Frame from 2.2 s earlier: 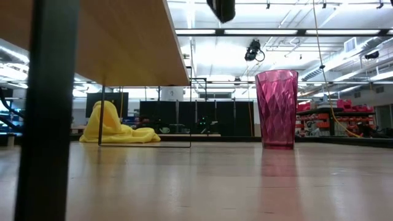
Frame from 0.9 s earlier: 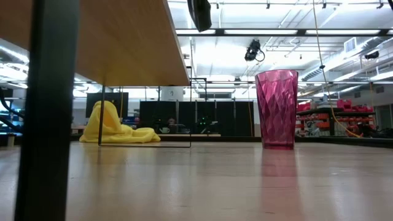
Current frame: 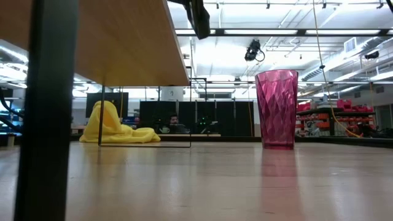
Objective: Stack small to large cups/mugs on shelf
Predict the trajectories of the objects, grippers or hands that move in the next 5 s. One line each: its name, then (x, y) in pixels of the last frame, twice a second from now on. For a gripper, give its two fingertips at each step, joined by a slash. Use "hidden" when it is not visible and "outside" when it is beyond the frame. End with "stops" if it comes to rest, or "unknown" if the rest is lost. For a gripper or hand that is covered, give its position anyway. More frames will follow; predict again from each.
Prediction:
robot's left gripper: (98, 20)/(94, 13) (93, 20)/(88, 11) (105, 23)/(102, 16) (111, 21)/(109, 14) (107, 22)/(103, 14) (95, 17)/(89, 8) (74, 14)/(66, 3) (55, 2)/outside (55, 1)/outside outside (30, 17)/(24, 11)
robot's right gripper: (130, 3)/(130, 4) (139, 22)/(140, 23) outside outside outside outside outside outside (150, 7)/(150, 7) outside outside

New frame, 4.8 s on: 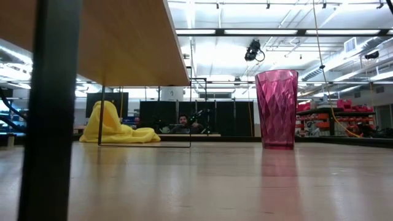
robot's left gripper: (15, 0)/outside (44, 10)/(39, 3) (52, 3)/outside (59, 0)/outside (61, 2)/outside (61, 1)/outside (64, 1)/outside (66, 4)/outside outside outside (62, 37)/(62, 35)
robot's right gripper: outside outside outside outside outside outside outside outside outside outside (281, 20)/(287, 24)

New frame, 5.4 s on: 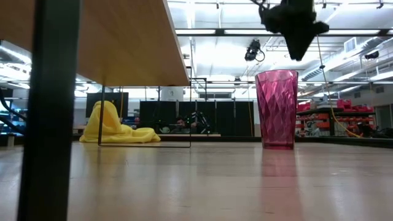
pink faceted plastic cup: (277, 109) (278, 108) (277, 108) (277, 109) (276, 109) (274, 109) (275, 95) (278, 60) (350, 15) (281, 6) (242, 3)
robot's right gripper: (294, 59)/(299, 60) (285, 77)/(290, 79) (281, 74)/(286, 76) (288, 82)/(293, 83) (286, 88)/(291, 89) (283, 83)/(288, 85) (285, 84)/(286, 84) (292, 42)/(292, 43) outside outside outside

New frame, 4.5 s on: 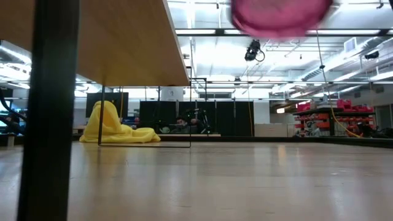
pink faceted plastic cup: (281, 6) (242, 3) (246, 8) (297, 23) (287, 30) (291, 46) (338, 51) (390, 31) (389, 46) (388, 61) (387, 75)
robot's left gripper: (57, 39)/(57, 38) (58, 38)/(58, 38) (58, 33)/(57, 31) (59, 19)/(58, 15) (56, 10)/(55, 8) (12, 39)/(10, 37) (4, 60)/(3, 58) (7, 59)/(5, 57) stops
robot's right gripper: outside outside outside outside outside outside (348, 19)/(348, 19) outside outside outside outside

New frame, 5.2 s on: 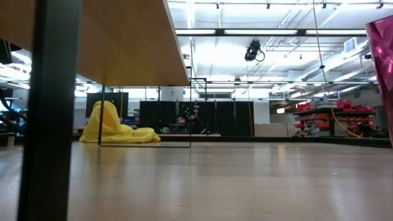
wooden shelf with black metal legs: (104, 58) (104, 58) (104, 58) (104, 58) (106, 58) (110, 58) (134, 58) (144, 58) (144, 58) (152, 57) (162, 57)
robot's left gripper: (8, 60)/(5, 55) (8, 57)/(4, 52) (8, 56)/(4, 51) (1, 57)/outside (12, 54)/(9, 49) (35, 56)/(33, 51) (60, 60)/(58, 55) (66, 59)/(64, 53) (71, 59)/(69, 53) (85, 57)/(84, 51) (96, 59)/(95, 53)
robot's right gripper: outside outside outside outside outside (238, 29)/(244, 38) (227, 47)/(232, 56) (216, 54)/(222, 62) (213, 60)/(218, 67) (218, 64)/(222, 70) (226, 62)/(231, 68)

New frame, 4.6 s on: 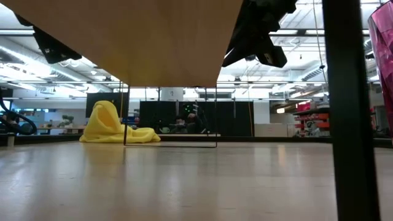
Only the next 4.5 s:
wooden shelf with black metal legs: (154, 57) (164, 56) (174, 56) (177, 56) (179, 56) (181, 56) (182, 56) (186, 56) (191, 56) (194, 56)
robot's left gripper: (88, 58)/(86, 52) (101, 60)/(100, 54) (110, 71)/(109, 65) (116, 71)/(116, 66) (119, 73)/(119, 67) (120, 74)/(120, 69) (116, 59)/(117, 53) (119, 62)/(119, 55) (129, 59)/(129, 52) (128, 61)/(128, 54)
robot's right gripper: (219, 64)/(224, 70) (231, 62)/(236, 67) (238, 60)/(243, 66) (240, 60)/(245, 65) (242, 61)/(247, 66) (249, 49)/(253, 55) (256, 42)/(261, 48) (258, 47)/(262, 52) (258, 50)/(263, 56) (263, 59)/(268, 63)

